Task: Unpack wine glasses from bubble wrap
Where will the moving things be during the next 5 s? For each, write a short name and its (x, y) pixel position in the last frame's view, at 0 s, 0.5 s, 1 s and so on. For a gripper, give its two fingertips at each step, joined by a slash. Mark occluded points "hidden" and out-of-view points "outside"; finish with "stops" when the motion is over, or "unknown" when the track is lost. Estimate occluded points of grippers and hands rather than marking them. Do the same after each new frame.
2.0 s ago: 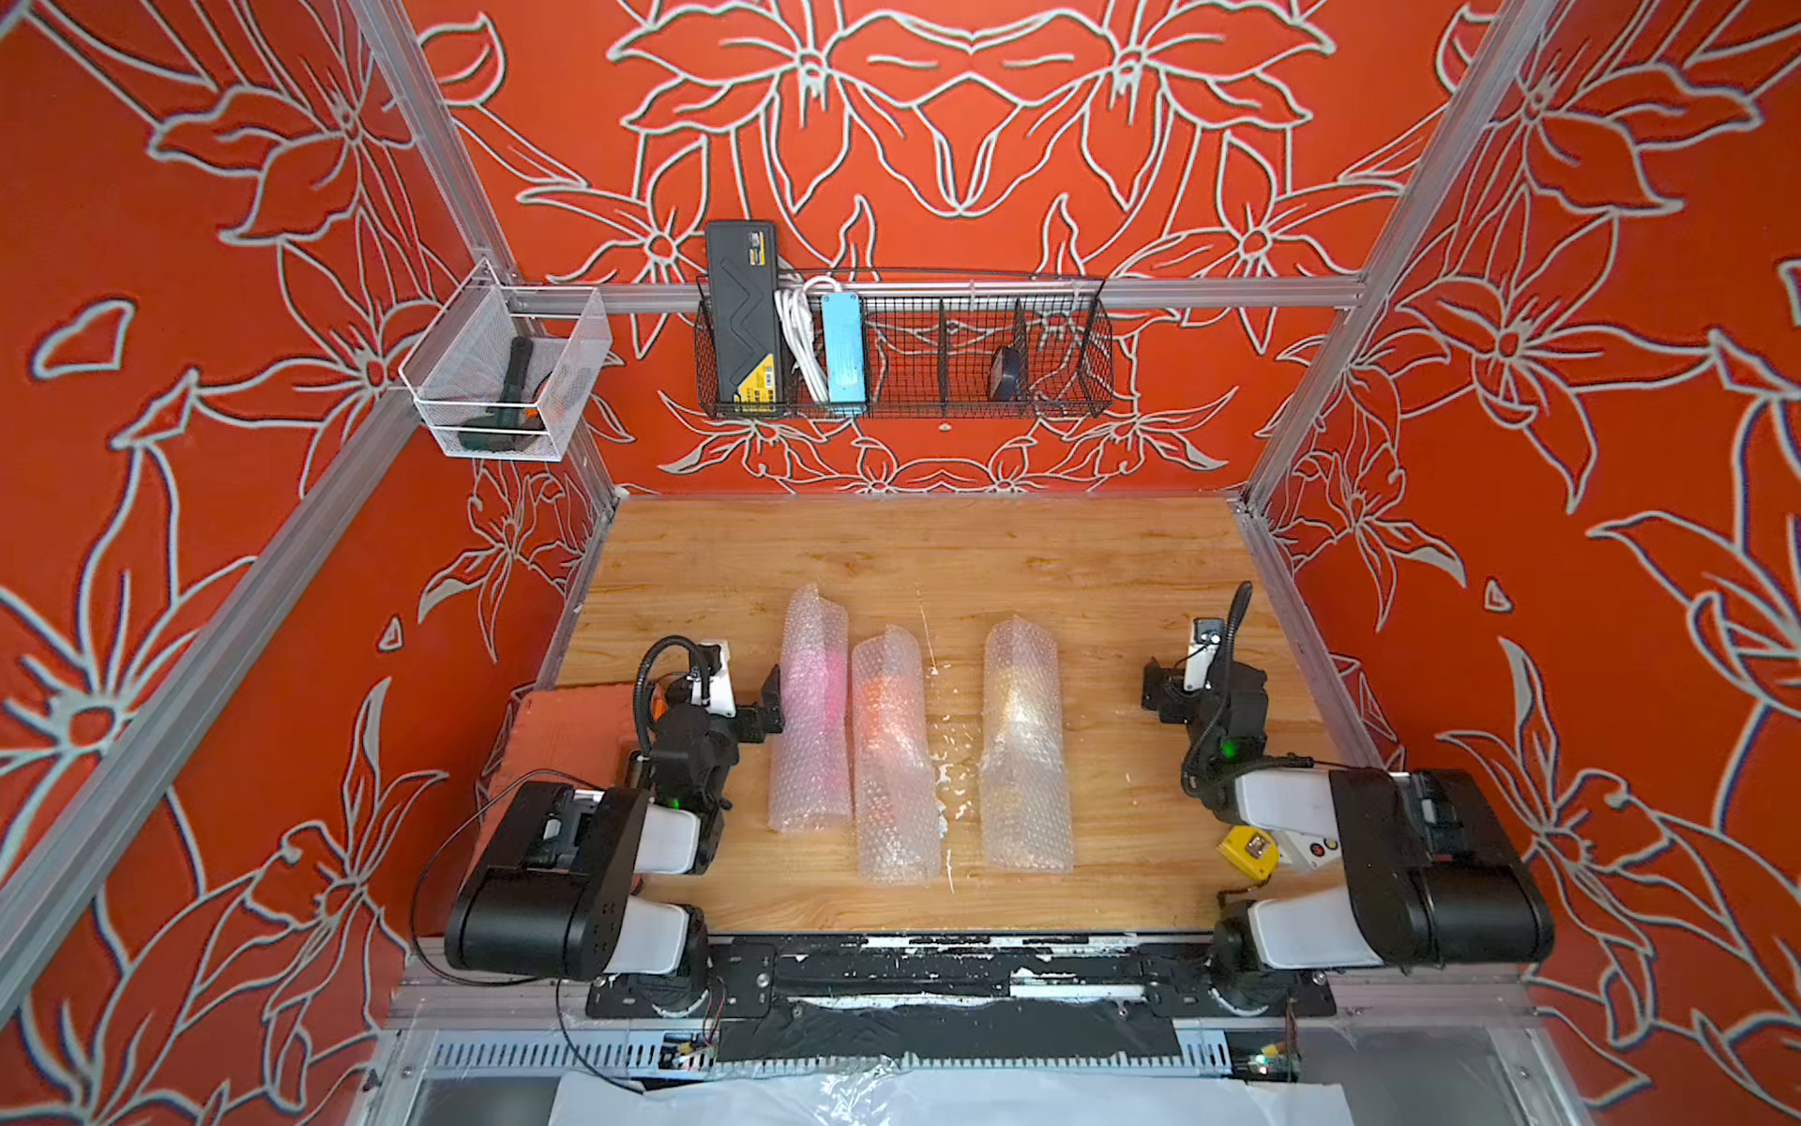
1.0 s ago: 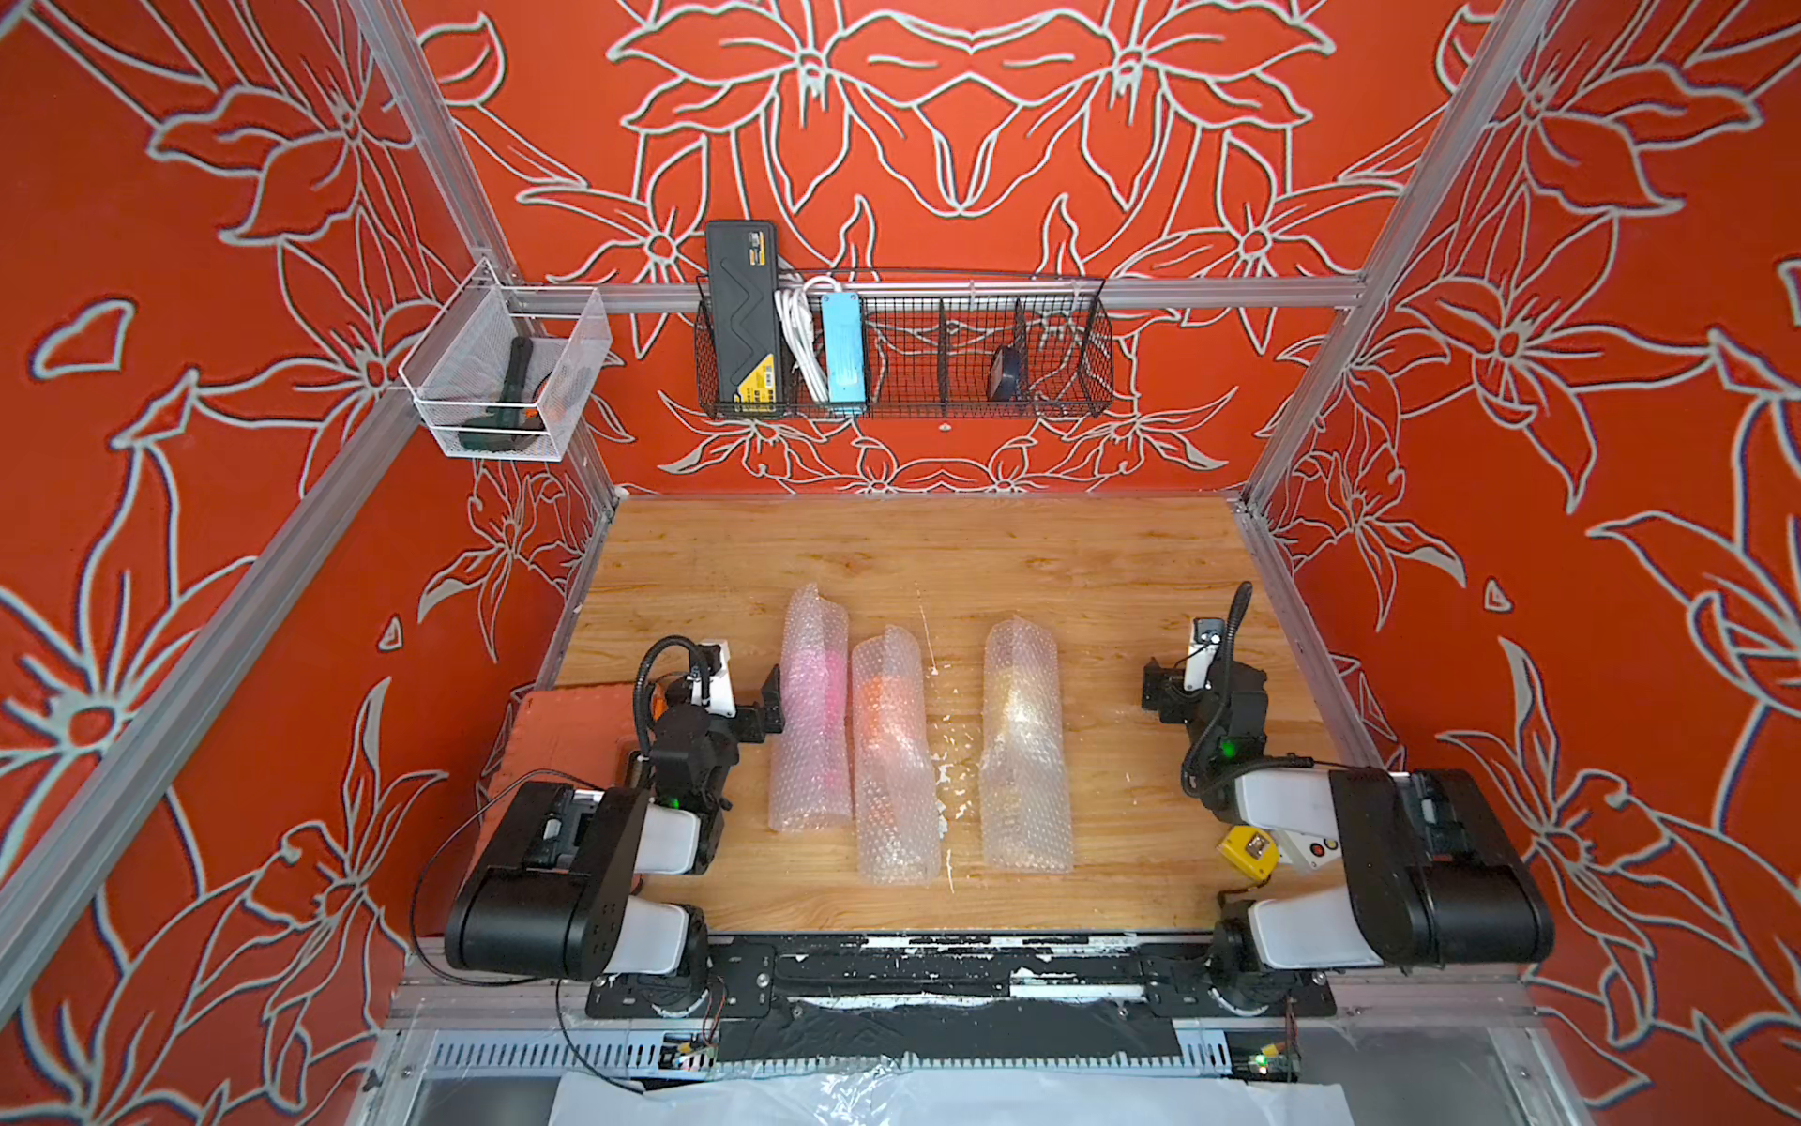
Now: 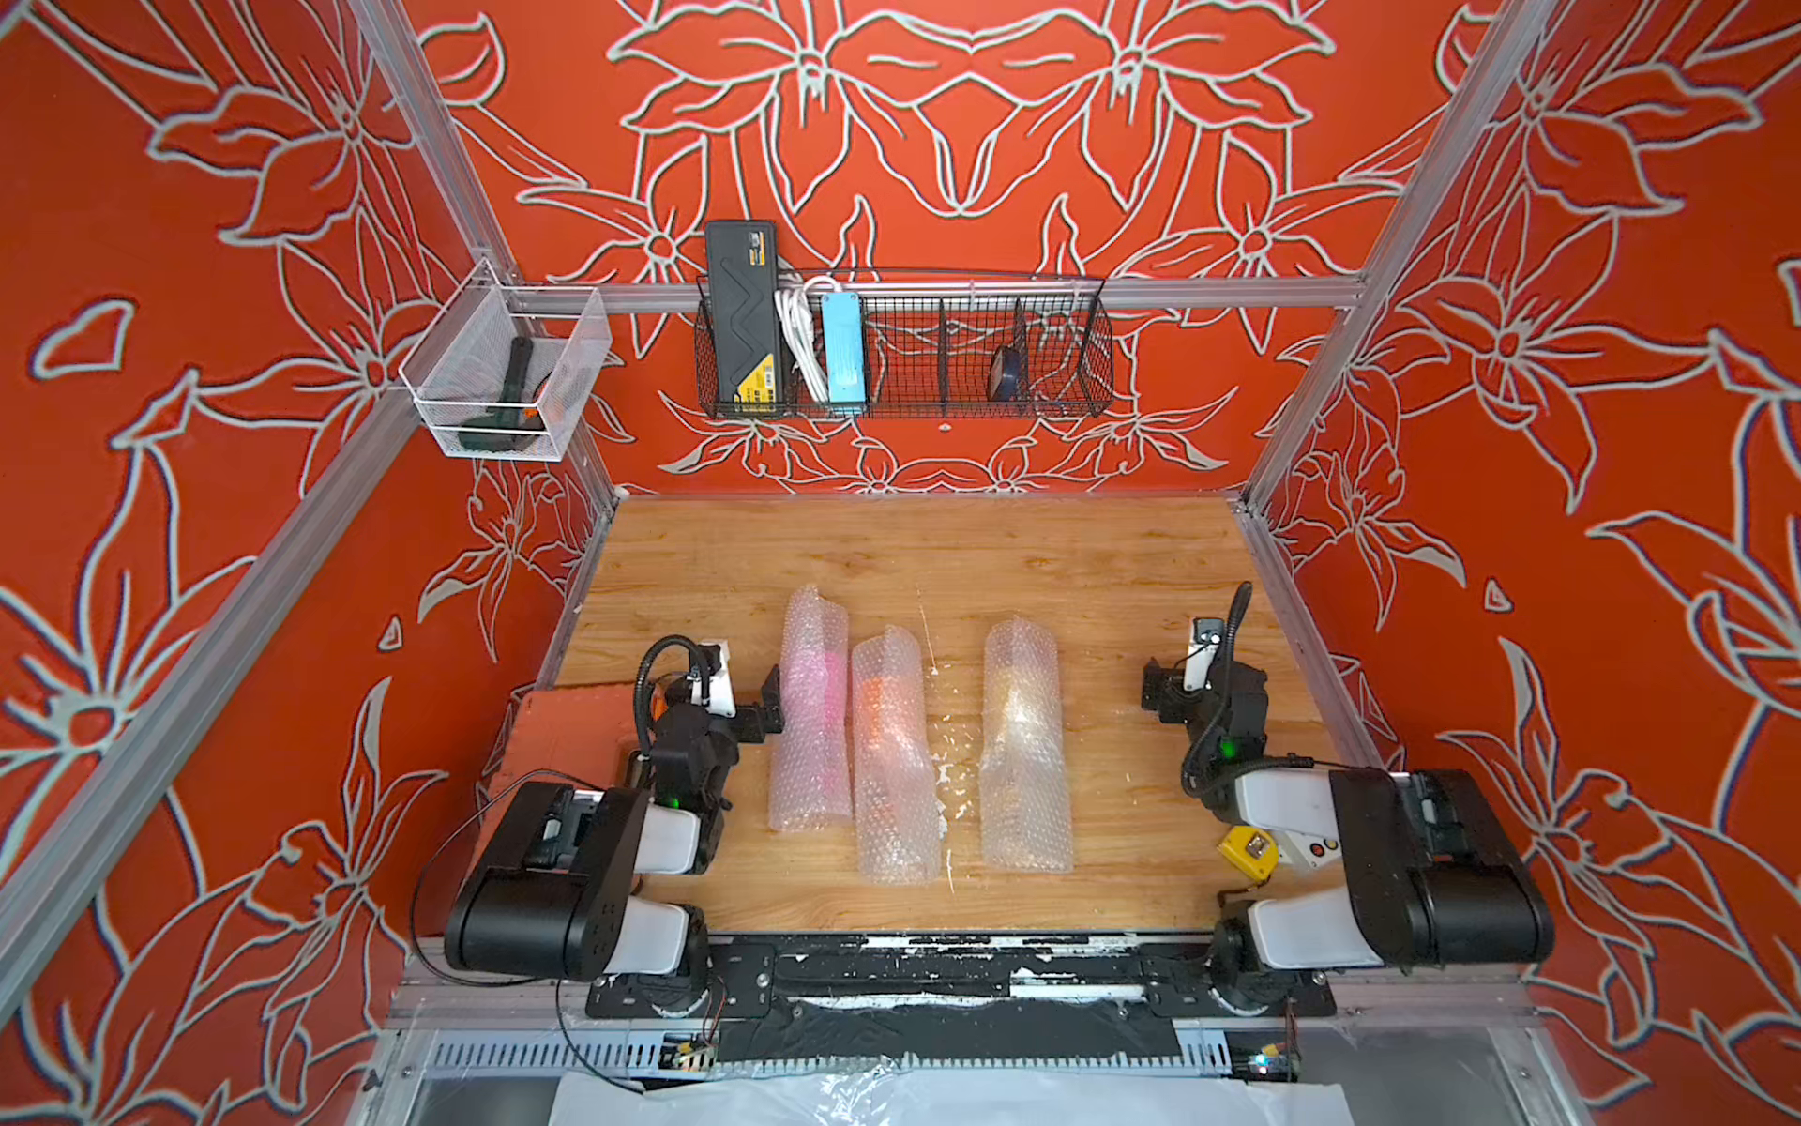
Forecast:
left gripper: (774, 670)/(777, 715) (769, 642)/(774, 689) (783, 622)/(787, 664) (821, 629)/(806, 668) (852, 654)/(829, 684) (878, 662)/(850, 690) (878, 662)/(850, 690) (879, 662)/(850, 690) (893, 664)/(865, 692) (984, 688)/(956, 709) (1044, 737)/(1016, 752)
right gripper: (1148, 664)/(1145, 701) (1150, 641)/(1150, 680) (1125, 638)/(1136, 673) (1085, 648)/(1110, 681) (1022, 701)/(1050, 722) (989, 710)/(1012, 741) (969, 721)/(997, 752) (976, 724)/(1004, 754) (1005, 724)/(1029, 752) (1049, 710)/(1065, 738) (1067, 712)/(1074, 740)

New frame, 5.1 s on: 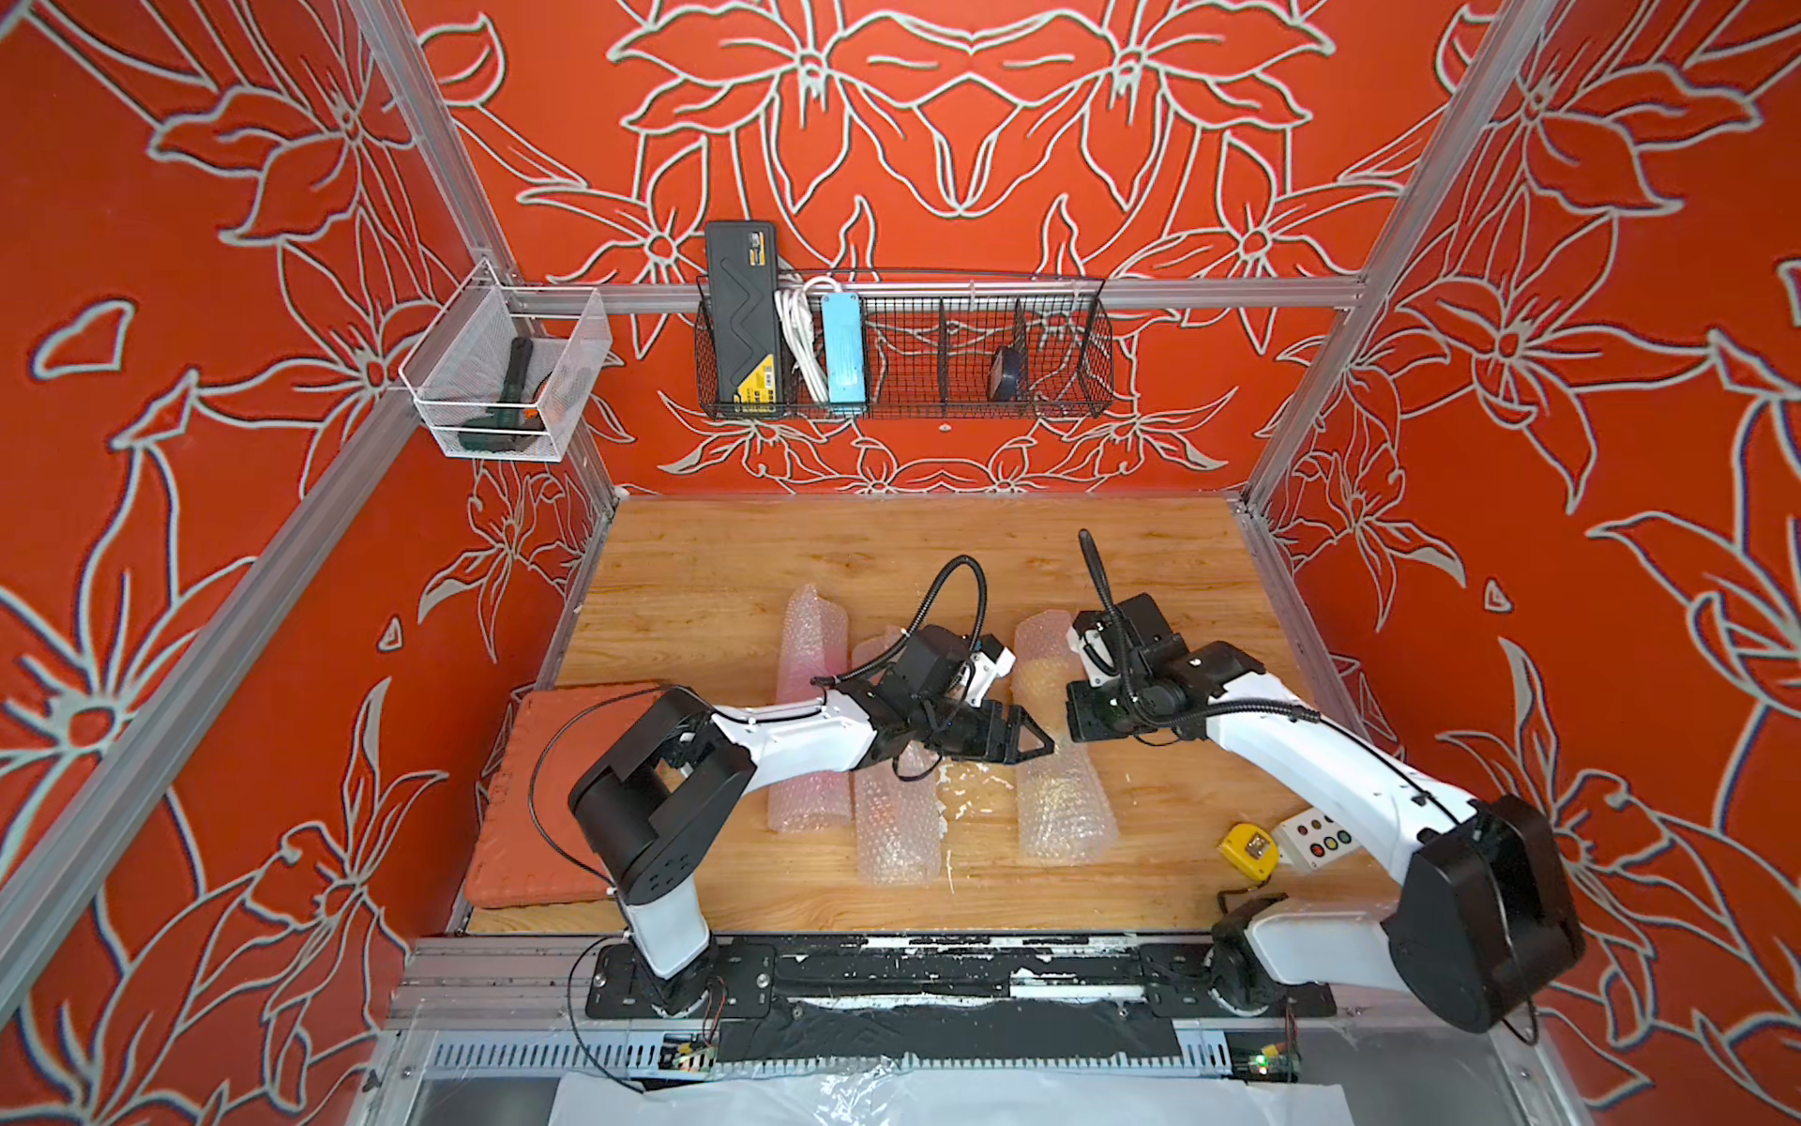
left gripper: (1053, 743)/(1024, 757) (1045, 742)/(1024, 756) (1036, 740)/(1024, 750) (1028, 737)/(1020, 746) (1022, 736)/(1014, 744) (1023, 728)/(1011, 738) (1033, 712)/(1013, 726) (1072, 729)/(1050, 743) (1063, 726)/(1050, 738) (1045, 724)/(1037, 735) (1034, 722)/(1025, 732)

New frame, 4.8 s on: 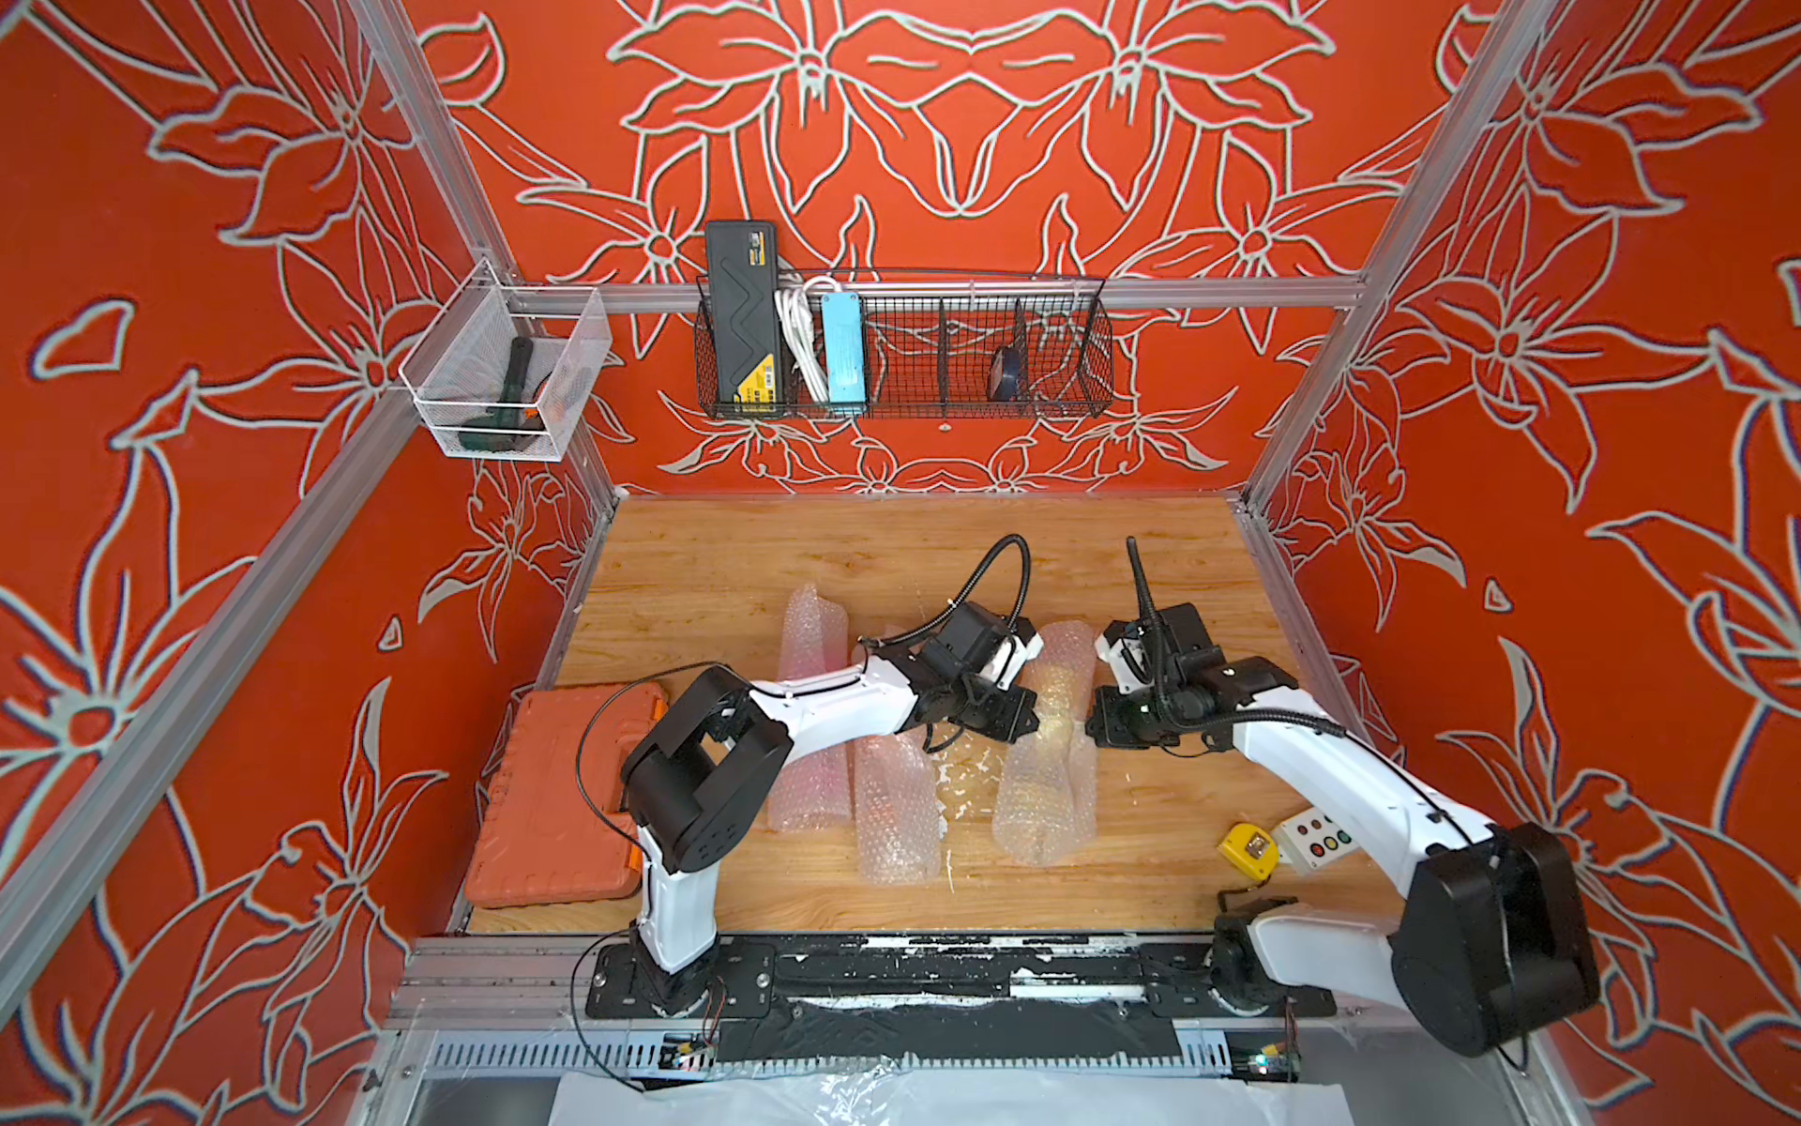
yellow wine glass: (1055, 712) (1047, 712) (1039, 710) (1060, 695) (1100, 678) (1157, 681) (1150, 688) (1123, 690) stops
clear bubble wrap sheet: (1050, 746) (1044, 746) (1048, 742) (1082, 725) (1131, 704) (1193, 707) (1187, 711) (1162, 715) (1158, 717) (1151, 721) (1139, 725)
left gripper: (1038, 721)/(1030, 732) (1027, 723)/(1019, 732) (1017, 721)/(1009, 730) (1037, 705)/(1029, 715) (1078, 684)/(1069, 695) (1137, 692)/(1129, 701) (1124, 703)/(1116, 711) (1072, 695)/(1064, 704) (1061, 680)/(1048, 690) (1053, 667)/(1038, 681) (1043, 668)/(1029, 682)
right gripper: (1086, 729)/(1098, 746) (1086, 729)/(1098, 746) (1098, 727)/(1108, 744) (1130, 704)/(1138, 719) (1174, 678)/(1182, 692) (1216, 673)/(1227, 684) (1216, 675)/(1227, 686) (1221, 676)/(1230, 687) (1215, 664)/(1230, 682) (1179, 659)/(1202, 681) (1105, 682)/(1130, 701)

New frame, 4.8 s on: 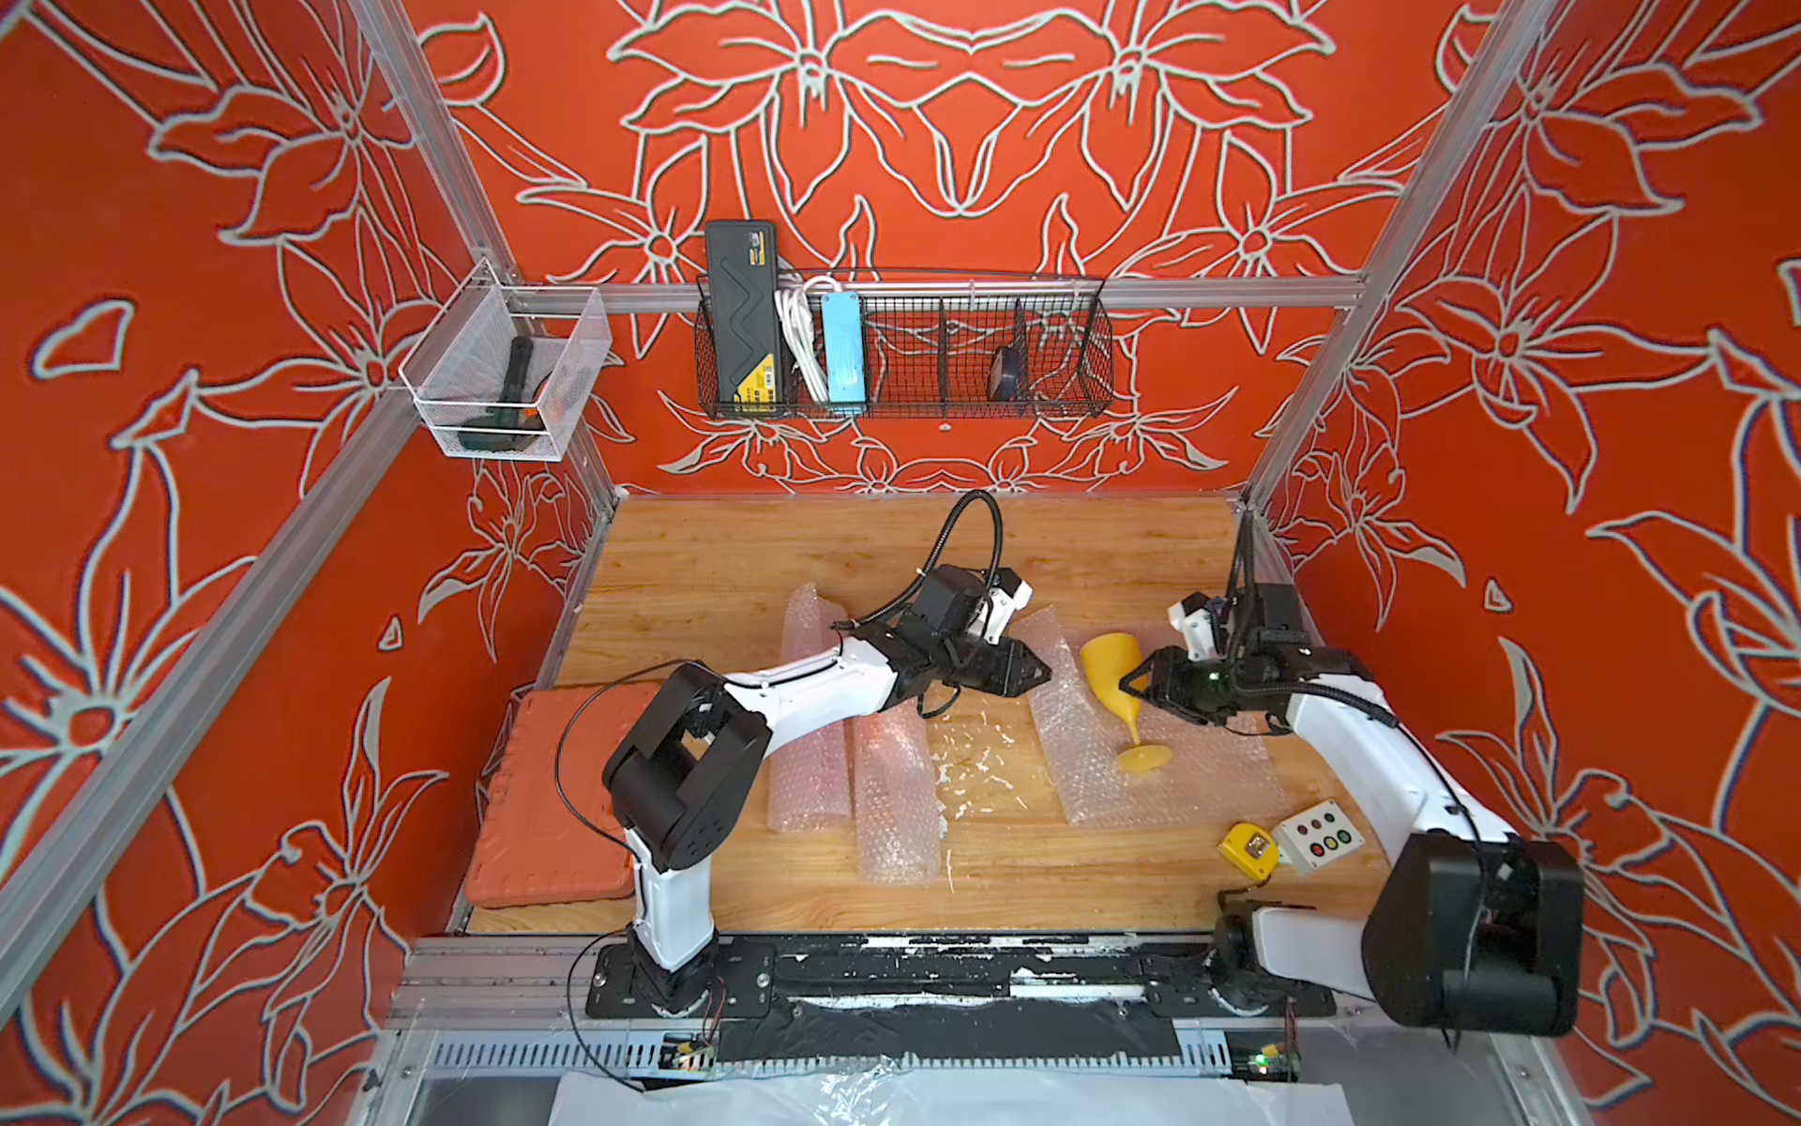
left gripper: (1050, 670)/(1036, 684) (1035, 666)/(1021, 680) (1020, 663)/(1006, 677) (1016, 676)/(1002, 689) (1018, 693)/(1004, 705) (1023, 703)/(1009, 714) (1025, 713)/(1011, 724) (1022, 729)/(1007, 740) stops
right gripper: (1120, 681)/(1145, 701) (1088, 682)/(1113, 701) (1056, 684)/(1081, 701) (1087, 672)/(1112, 692) (1121, 660)/(1144, 682) (1113, 650)/(1131, 674) (1100, 638)/(1113, 664) (1083, 640)/(1096, 668) (1079, 662)/(1123, 670) (1079, 676)/(1141, 670) (1084, 652)/(1142, 647)

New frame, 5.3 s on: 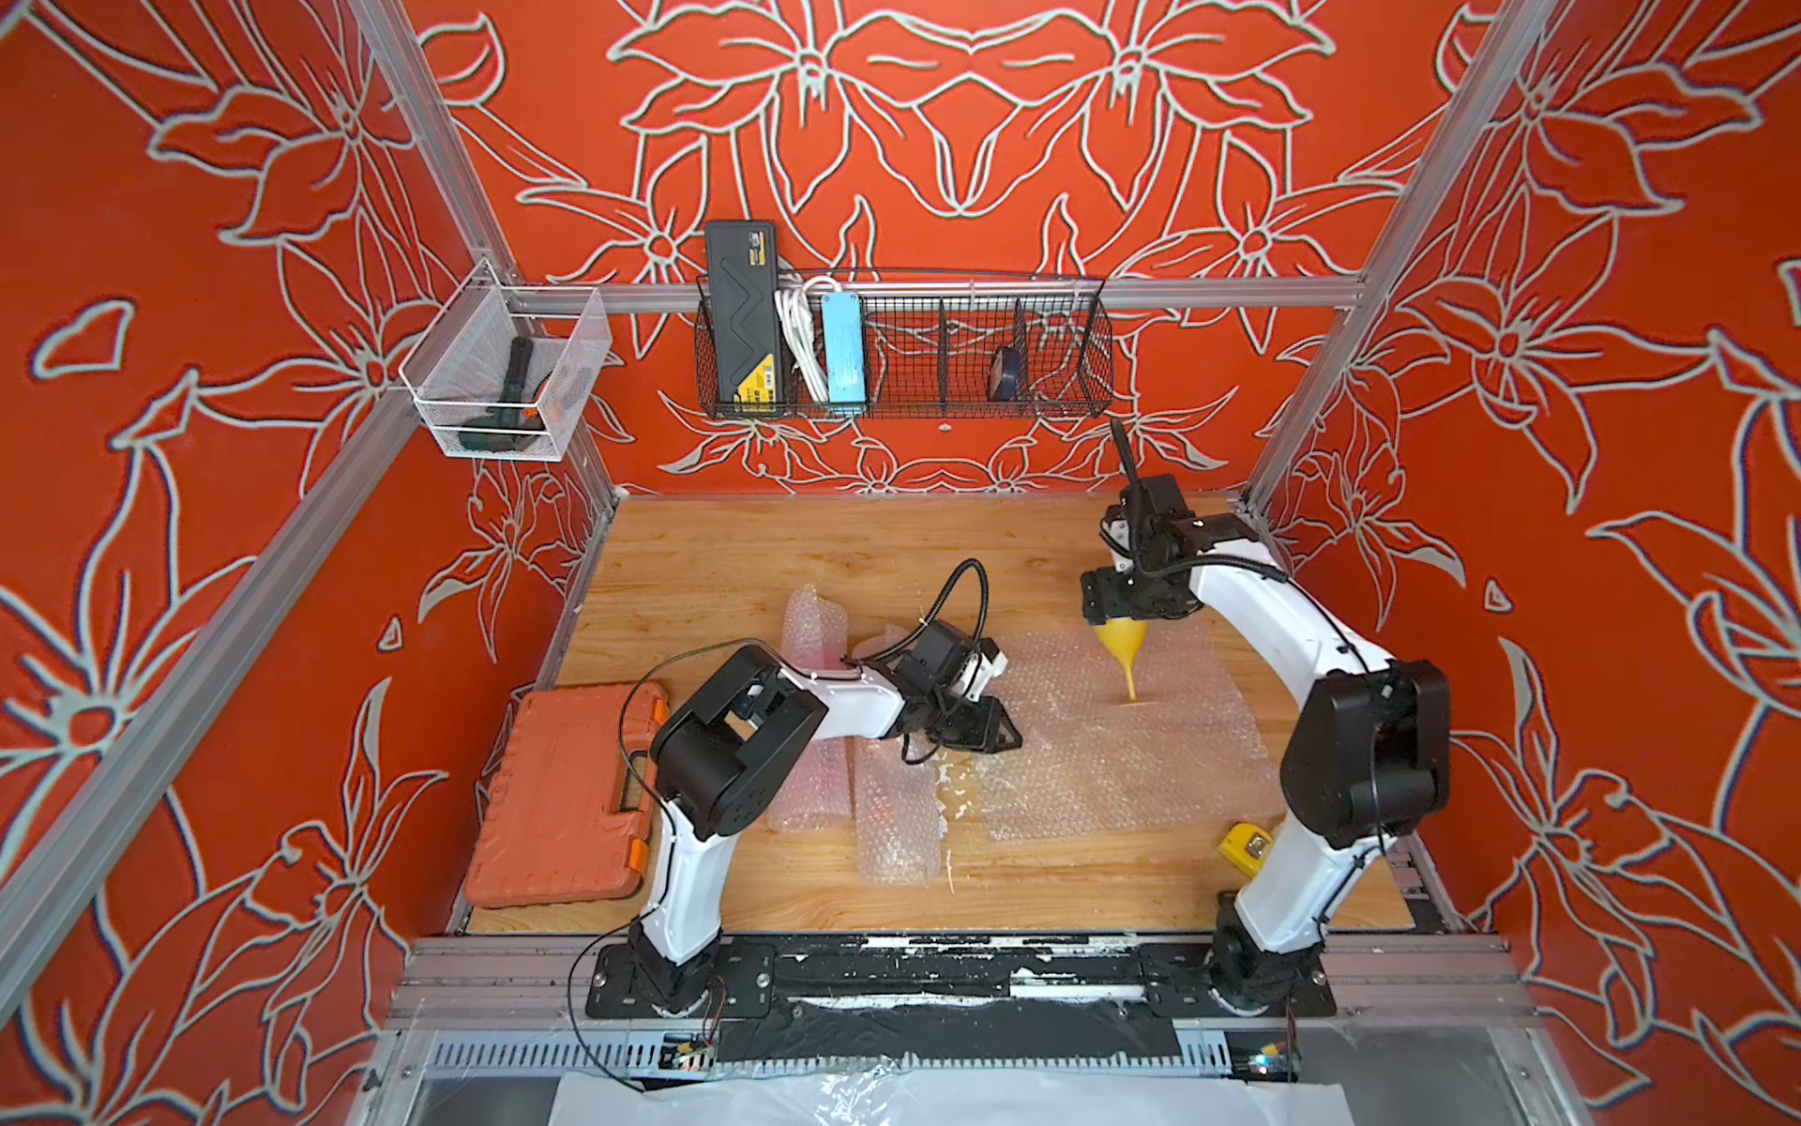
yellow wine glass: (1123, 633) (1148, 562) (1170, 512) (1194, 495) hidden hidden (1233, 501) stops
right gripper: (1089, 616)/(1145, 614) (1118, 561)/(1167, 556) (1140, 517)/(1185, 512) (1169, 490)/(1212, 486) (1192, 485)/(1236, 485) (1189, 497)/(1241, 495) (1185, 513)/(1240, 509) (1193, 515)/(1238, 515) (1198, 526)/(1233, 531) (1136, 574)/(1146, 600) (1105, 648)/(1113, 675)

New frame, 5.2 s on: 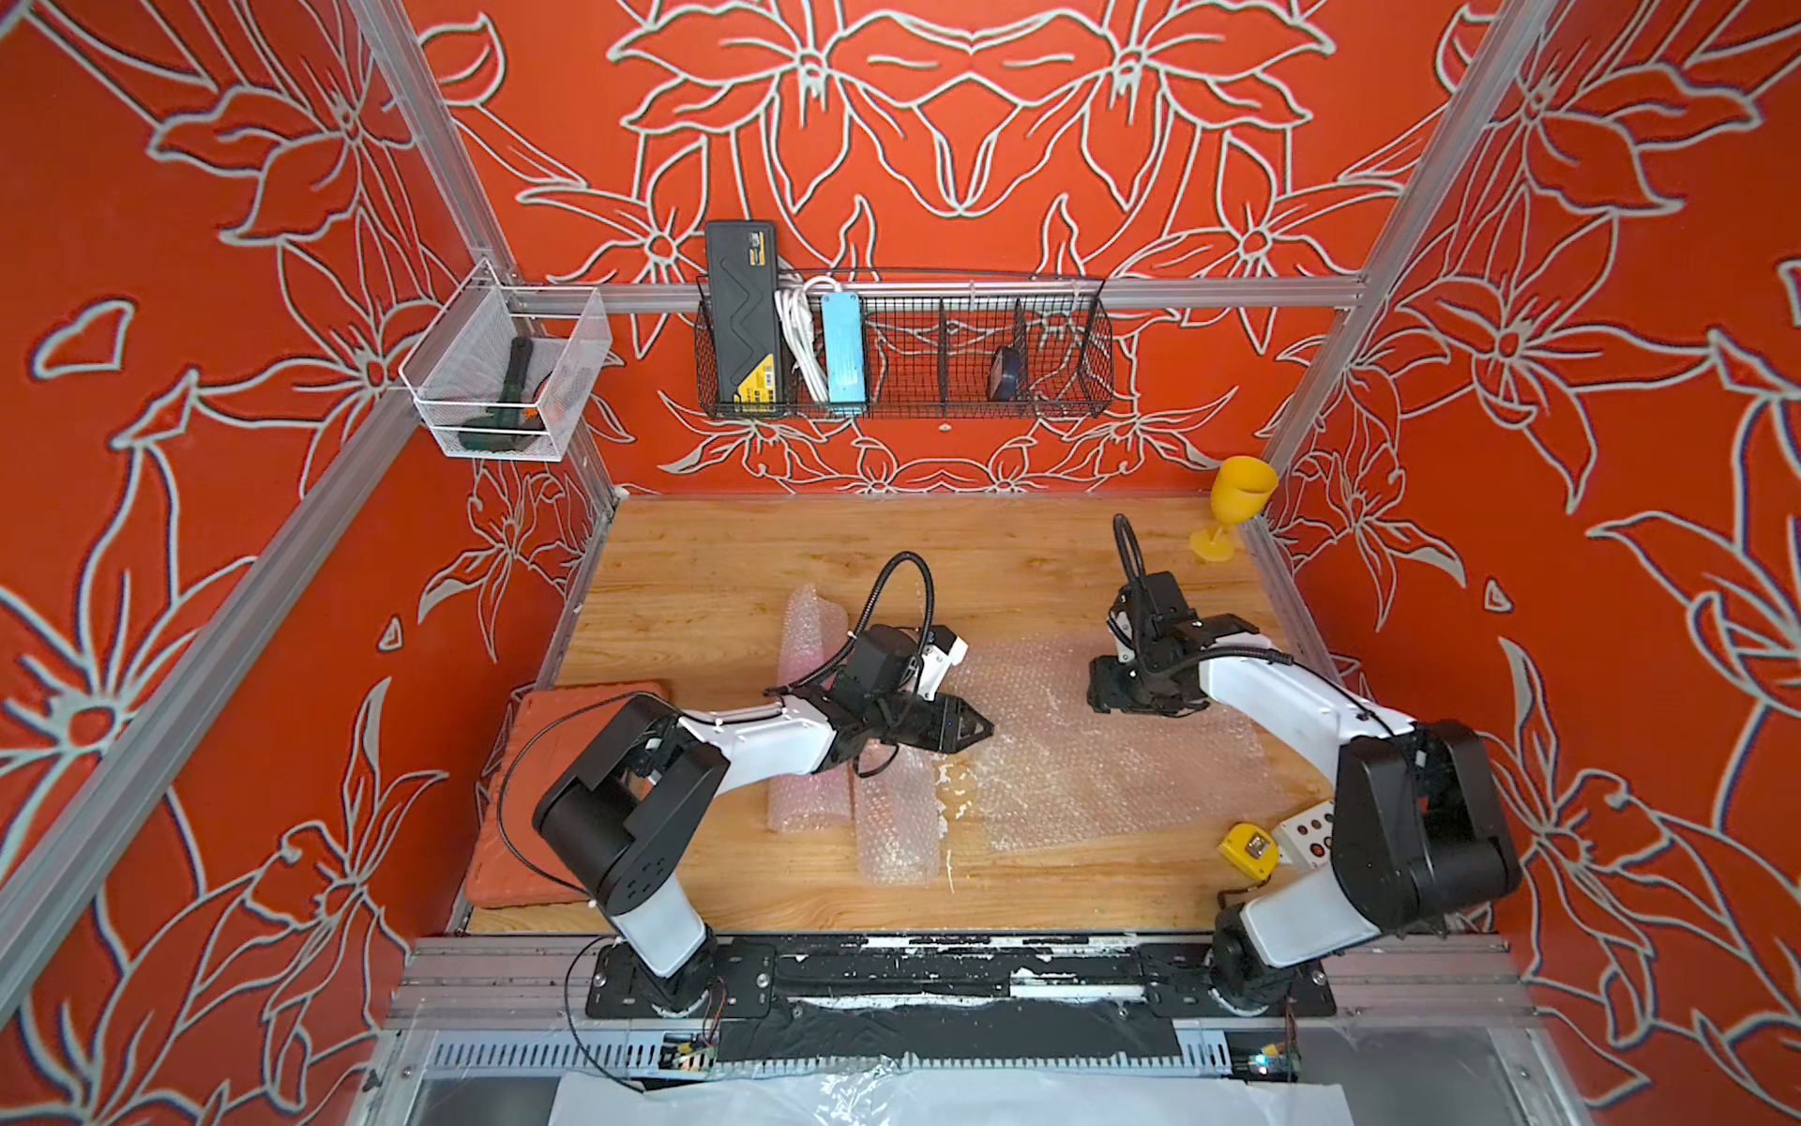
clear bubble wrap sheet: (1114, 735) (1113, 734) (1108, 713) (1099, 671) (1092, 642) (1092, 629) (1092, 618) (1091, 615) (1087, 611) (1079, 599) (1070, 587)
left gripper: (993, 726)/(979, 740) (993, 725)/(979, 739) (993, 720)/(979, 734) (992, 716)/(978, 730) (993, 712)/(979, 726) (1006, 684)/(992, 698) (1020, 654)/(1006, 668) (1030, 638)/(1015, 651) (1032, 633)/(1018, 644) (1029, 615)/(1015, 627) (1026, 597)/(1012, 610)
right gripper: (1092, 684)/(1100, 709) (1069, 691)/(1079, 711) (1056, 668)/(1065, 683) (1042, 629)/(1051, 643) (1029, 620)/(1038, 635) (1041, 595)/(1051, 612) (1074, 594)/(1083, 614) (1119, 655)/(1124, 675) (1114, 680)/(1117, 700) (1112, 662)/(1114, 680) (1110, 643)/(1111, 660)

